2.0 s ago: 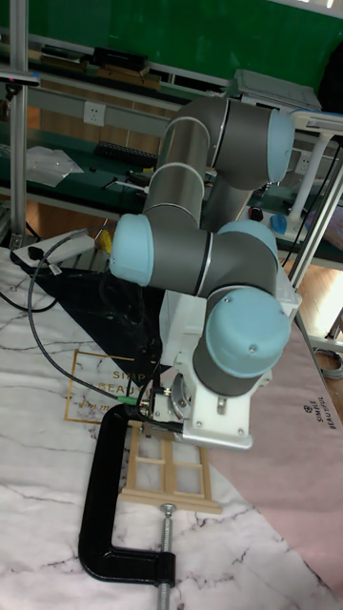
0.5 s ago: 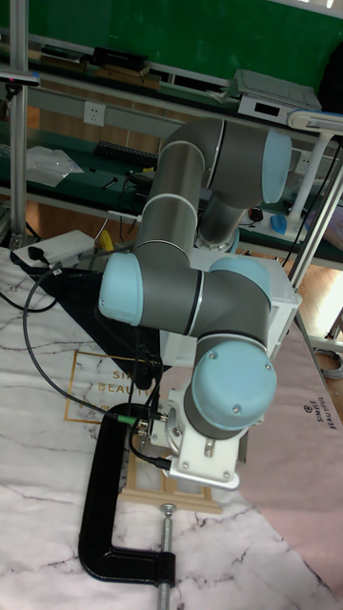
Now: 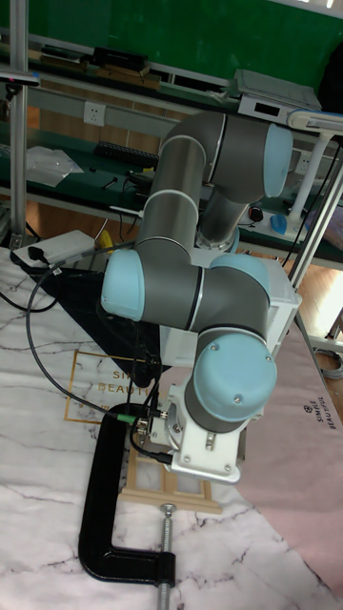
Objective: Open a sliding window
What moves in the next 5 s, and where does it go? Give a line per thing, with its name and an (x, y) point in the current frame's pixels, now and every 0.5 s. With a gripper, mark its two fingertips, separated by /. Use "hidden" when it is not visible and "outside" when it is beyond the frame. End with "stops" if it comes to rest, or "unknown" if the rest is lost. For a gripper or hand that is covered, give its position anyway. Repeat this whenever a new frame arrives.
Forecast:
robot gripper: (153, 430)/(213, 439) (154, 433)/(214, 441) (154, 436)/(215, 442) (154, 438)/(214, 444) (153, 441)/(214, 446) (154, 442)/(214, 447) (154, 442)/(215, 447) (154, 443)/(215, 448) (154, 444)/(215, 449) (155, 447)/(216, 452) (155, 456)/(217, 460)

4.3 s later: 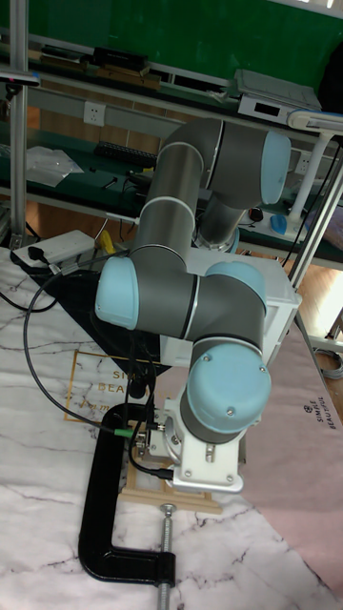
small wooden sliding window: (169, 468) (169, 469) (169, 470) (169, 472) (170, 475) (171, 478) stops
black C-clamp: (123, 507) (123, 508) (123, 509) (123, 510) (123, 513) (123, 516) stops
robot gripper: (154, 444)/(215, 449) (155, 452)/(217, 457) (155, 461)/(218, 465) (156, 470)/(219, 473) (156, 483)/(220, 486) (156, 497)/(220, 500) (156, 491)/(220, 494) (157, 471)/(220, 475) (157, 451)/(219, 457) (156, 447)/(217, 453) (154, 453)/(215, 458)

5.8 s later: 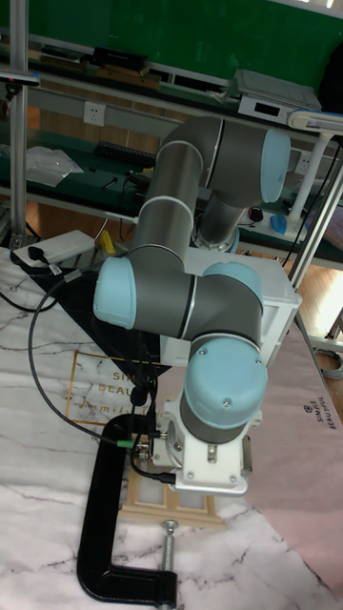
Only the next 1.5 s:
robot gripper: (159, 463)/(221, 467) (165, 463)/(229, 467) (171, 463)/(236, 468) (182, 462)/(251, 465)

